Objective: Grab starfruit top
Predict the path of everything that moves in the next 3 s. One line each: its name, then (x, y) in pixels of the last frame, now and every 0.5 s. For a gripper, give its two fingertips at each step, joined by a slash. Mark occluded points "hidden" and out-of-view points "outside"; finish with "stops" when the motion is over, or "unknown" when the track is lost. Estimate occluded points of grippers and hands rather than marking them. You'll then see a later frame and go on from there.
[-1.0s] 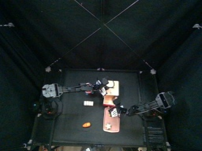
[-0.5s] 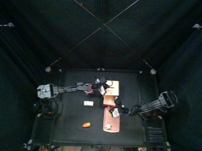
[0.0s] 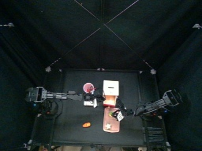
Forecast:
robot's left gripper: (105, 97)/(106, 100) (95, 102)/(95, 105) (92, 108)/(91, 111) stops

